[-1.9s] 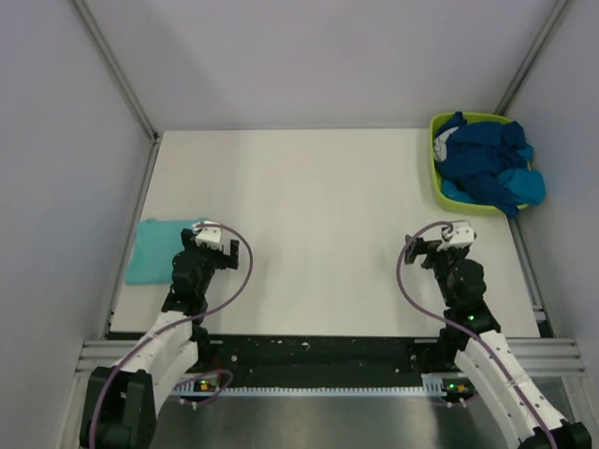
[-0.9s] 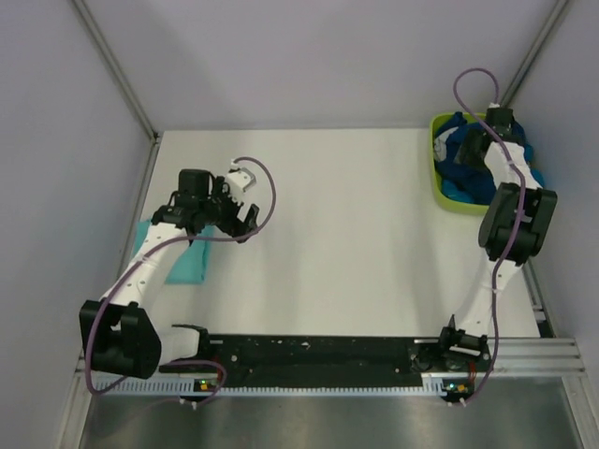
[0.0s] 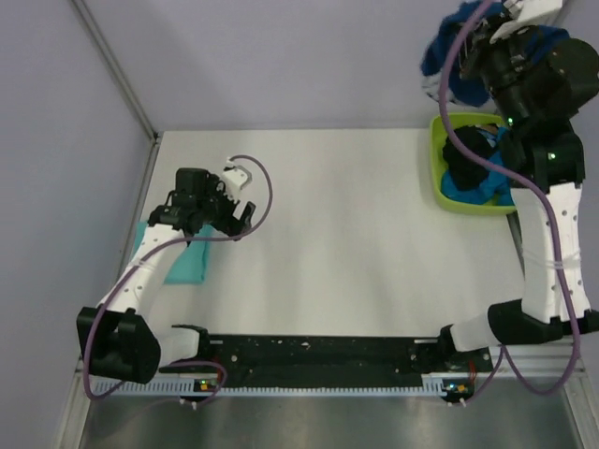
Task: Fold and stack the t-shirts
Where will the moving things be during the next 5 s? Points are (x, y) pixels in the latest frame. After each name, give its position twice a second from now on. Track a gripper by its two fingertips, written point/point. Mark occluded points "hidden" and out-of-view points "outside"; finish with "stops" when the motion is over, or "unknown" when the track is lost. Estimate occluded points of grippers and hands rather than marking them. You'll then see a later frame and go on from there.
navy blue t-shirt: (482, 54) (358, 125) (311, 246) (311, 248) (311, 248) (318, 233) (320, 229) (321, 226) (351, 215) (333, 238) (342, 250)
robot's left gripper: (226, 208)/(250, 226) (184, 195)/(215, 208) (208, 208)/(230, 223) (276, 292)/(273, 324) (285, 310)/(285, 311) (265, 228)/(265, 228) (261, 217)/(261, 217) (254, 214)/(254, 214) (179, 142)/(179, 142) (111, 143)/(111, 143) (237, 215)/(237, 215)
robot's right gripper: (462, 19)/(465, 18) (355, 113)/(357, 110) (358, 184)/(379, 180) (380, 252)/(402, 250) (374, 272)/(387, 273) (399, 210)/(400, 210) (369, 257)/(393, 254) (374, 266)/(375, 265) (468, 149)/(470, 148) (537, 157)/(540, 156) (404, 157)/(424, 153)

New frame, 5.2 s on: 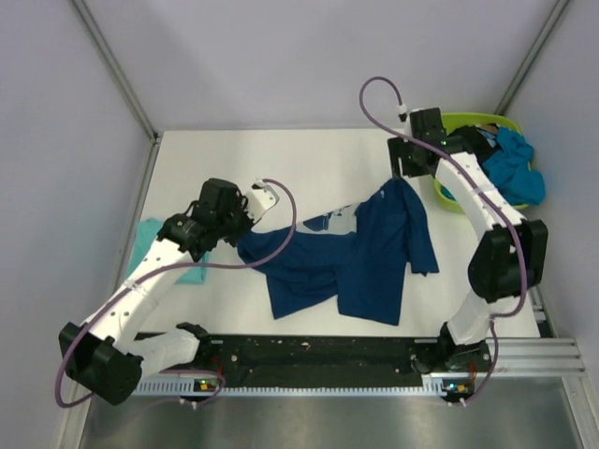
navy blue t-shirt: (346, 256) (345, 256) (341, 254) (337, 241) (291, 262) (236, 291) (230, 294) (253, 290) (314, 283) stops
robot's left gripper: (242, 226)/(242, 226) (242, 225)/(242, 225) (237, 224)/(237, 224) (201, 188)/(201, 188) (136, 172)/(136, 172) (207, 169)/(207, 169) (195, 178)/(195, 178) (195, 182)/(195, 182) (228, 227)/(228, 227) stops
robot's right gripper: (395, 174)/(420, 170) (388, 291)/(413, 290) (395, 309)/(397, 309) (450, 181)/(452, 182) (582, 156)/(584, 156) (363, 157)/(367, 154) (283, 318)/(286, 284) (310, 302)/(311, 301) (353, 269)/(368, 248) (345, 266)/(361, 256) (349, 262)/(352, 260)

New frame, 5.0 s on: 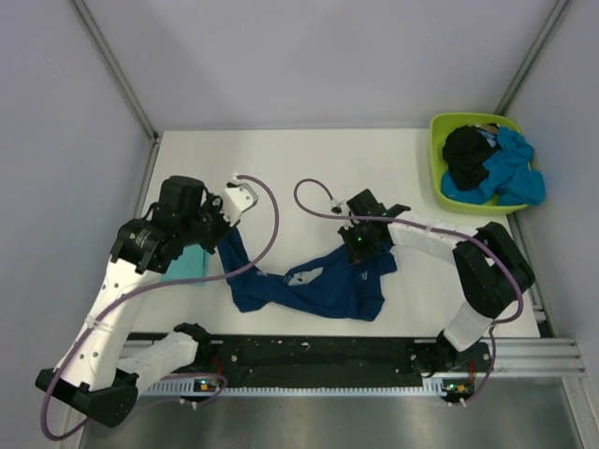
navy blue t-shirt: (314, 283) (365, 245) (405, 230) (365, 250) (329, 235) (323, 223) (323, 223) (321, 220) (320, 226) (323, 235) (323, 228)
robot's left gripper: (228, 230)/(228, 230) (214, 212)/(214, 212) (168, 214)/(168, 214) (219, 150)/(219, 150) (225, 139)/(250, 154) (219, 190)/(230, 212) (225, 247)/(225, 275) (226, 264)/(226, 264) (214, 283)/(214, 283) (214, 290)/(214, 290) (215, 256)/(215, 256)
robot's right gripper: (350, 262)/(351, 261) (392, 176)/(393, 175) outside (433, 50)/(436, 49) (365, 113)/(384, 106) (392, 177)/(420, 175) (378, 305)/(402, 303) (385, 310)/(387, 310) (415, 281)/(417, 282) (420, 282)/(422, 283) (418, 233)/(420, 233)

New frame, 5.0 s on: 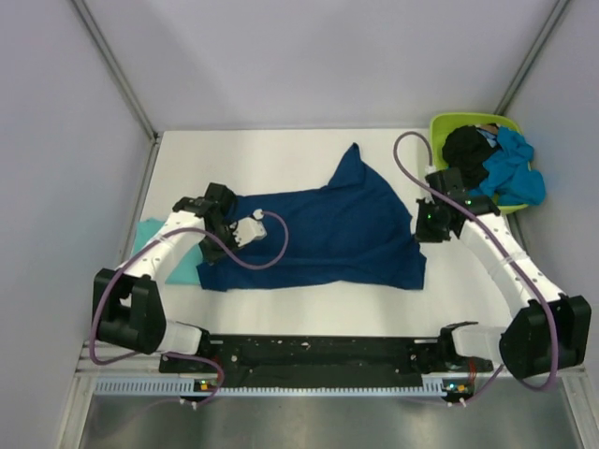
navy blue t-shirt: (323, 234) (331, 165) (336, 137) (331, 200) (330, 222) (330, 225) (330, 223) (330, 214) (328, 208) stops
robot's left gripper: (215, 260)/(215, 260) (194, 70)/(194, 70) (215, 162)/(215, 162) (231, 270)/(232, 291) (233, 280)/(235, 301) (219, 282)/(219, 282) (219, 253)/(219, 253) (223, 237)/(223, 237) (220, 228)/(220, 229) (216, 179)/(228, 193) (227, 244)/(232, 264)
robot's right gripper: (418, 238)/(419, 238) (495, 12)/(497, 12) (469, 140)/(471, 140) (432, 265)/(434, 266) (434, 265)/(435, 265) (434, 281)/(435, 281) (429, 233)/(431, 234) (413, 195)/(414, 195) (408, 186)/(409, 186) (403, 172)/(422, 173) (417, 248)/(430, 254)

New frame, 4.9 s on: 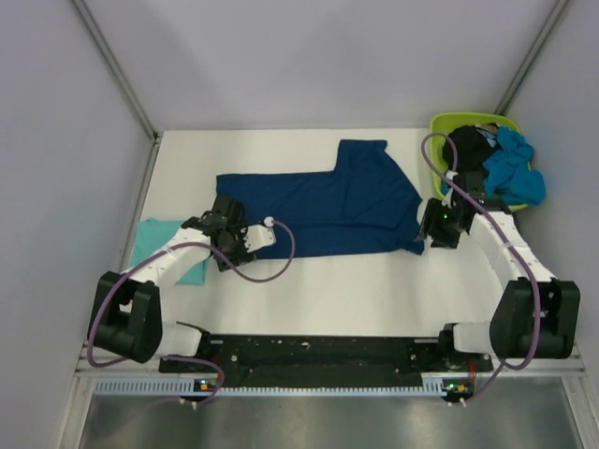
navy blue t-shirt: (328, 208) (328, 208) (330, 210) (332, 219) (327, 244) stops
robot's left gripper: (226, 244)/(231, 264) (230, 247)/(231, 250) (225, 248)/(225, 248) (226, 262)/(226, 262) (212, 273)/(212, 292) (287, 217)/(287, 223) (391, 264)/(389, 279) (397, 276)/(396, 283) (397, 273)/(396, 277) (387, 247)/(387, 247) (361, 219)/(361, 219)
robot's right gripper: (416, 239)/(432, 244) (416, 249)/(427, 257) (431, 248)/(432, 249) (434, 269)/(436, 270) (424, 293)/(439, 305) (423, 262)/(424, 263) (413, 281)/(414, 282) (419, 282)/(420, 283) stops

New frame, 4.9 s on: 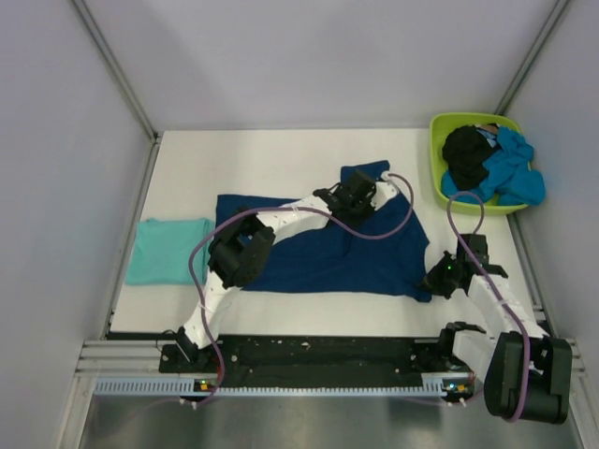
navy blue t-shirt: (326, 240) (326, 240) (326, 240) (326, 240) (326, 241) (326, 241) (321, 255) (320, 258) stops
robot's left gripper: (361, 218)/(361, 218) (348, 208)/(354, 217) (256, 167)/(272, 182) (219, 173)/(232, 186) (221, 192)/(230, 202) (222, 202)/(222, 202) (213, 224)/(213, 224) (211, 233)/(211, 233) (210, 243)/(210, 243) (228, 216)/(235, 228) (366, 240)/(371, 250)
robot's right gripper: (419, 284)/(420, 285) (424, 265)/(430, 270) (402, 159)/(419, 163) (379, 160)/(394, 166) (373, 167)/(375, 168) (375, 168)/(376, 168) (395, 214)/(396, 214) (406, 246)/(407, 246) (421, 252)/(422, 252) (411, 270)/(412, 271) (409, 273)/(411, 273)

